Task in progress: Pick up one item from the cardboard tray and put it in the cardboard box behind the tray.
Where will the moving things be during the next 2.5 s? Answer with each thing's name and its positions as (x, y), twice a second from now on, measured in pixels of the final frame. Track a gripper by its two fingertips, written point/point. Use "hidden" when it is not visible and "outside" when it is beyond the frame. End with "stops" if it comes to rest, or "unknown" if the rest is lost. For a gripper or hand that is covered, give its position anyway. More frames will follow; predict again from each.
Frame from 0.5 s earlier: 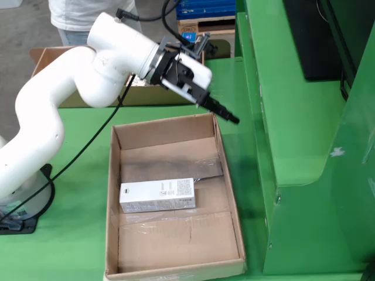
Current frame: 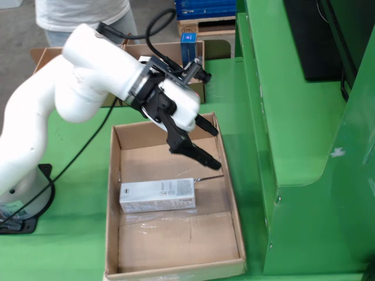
robot's right gripper: (219, 133)/(222, 166) (190, 89)/(209, 115) (170, 89)/(201, 117) (148, 89)/(183, 122) (124, 85)/(159, 123) (103, 80)/(134, 124)

